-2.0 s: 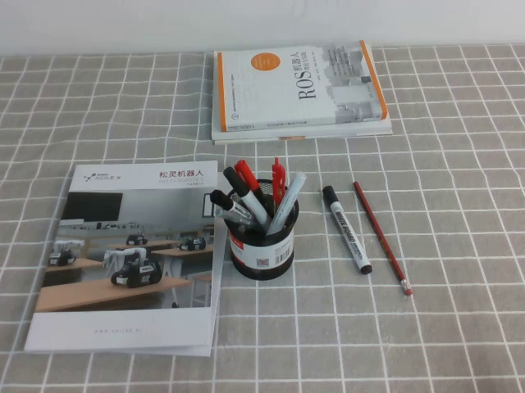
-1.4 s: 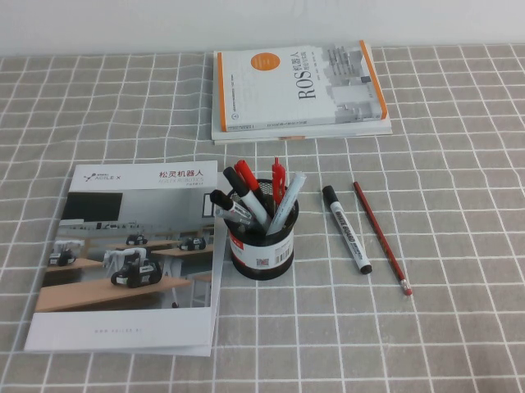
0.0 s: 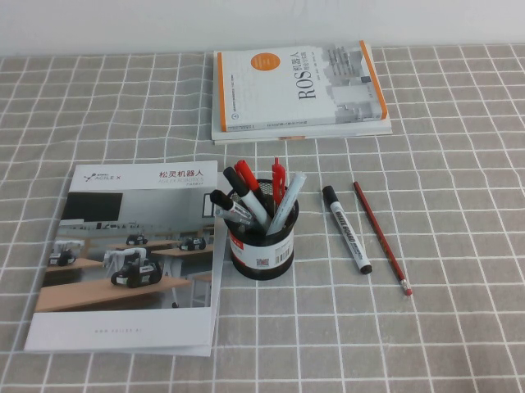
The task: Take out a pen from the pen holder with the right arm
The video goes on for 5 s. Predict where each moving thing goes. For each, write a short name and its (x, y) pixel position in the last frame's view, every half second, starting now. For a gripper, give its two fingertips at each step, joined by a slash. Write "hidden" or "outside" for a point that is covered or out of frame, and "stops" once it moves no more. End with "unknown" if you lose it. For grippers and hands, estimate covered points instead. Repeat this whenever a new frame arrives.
black robot gripper: outside outside outside outside (406, 258)/(401, 237) (309, 235)/(296, 215) (294, 215)/(271, 195) (311, 199)/(280, 193) (313, 191)/(281, 188) (307, 194)/(285, 191) (304, 190)/(287, 187)

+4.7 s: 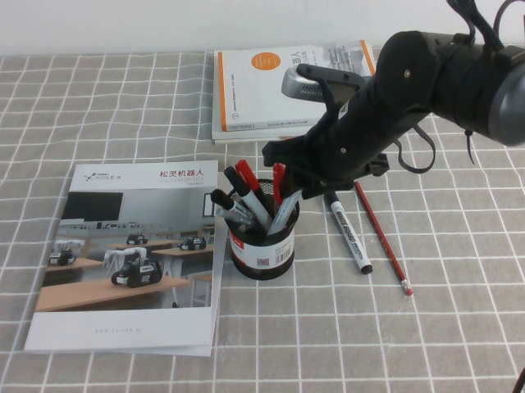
white paint marker: (282, 215) (284, 210) (299, 185) (337, 145) (362, 147) (361, 176) (360, 206) (354, 218) (346, 217) (338, 217) (335, 222)
black robot gripper: (304, 196)/(287, 192) (304, 186)/(288, 184) (320, 154)/(304, 153) (359, 120)/(349, 115) (381, 143)/(380, 128) (374, 181)/(378, 161) (367, 218)/(375, 195) (358, 231)/(368, 208) (348, 228)/(359, 209) (338, 226)/(350, 209) (353, 225)/(359, 204)

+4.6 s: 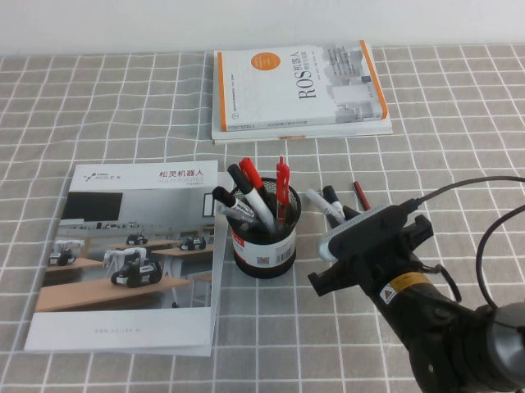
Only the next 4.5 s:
white paint marker: (336, 217) (334, 223) (332, 229) (331, 233) stops
black robot gripper: (336, 225)/(348, 210) (357, 225)/(361, 203) (379, 225)/(375, 197) (397, 224)/(386, 192) outside outside outside outside outside outside

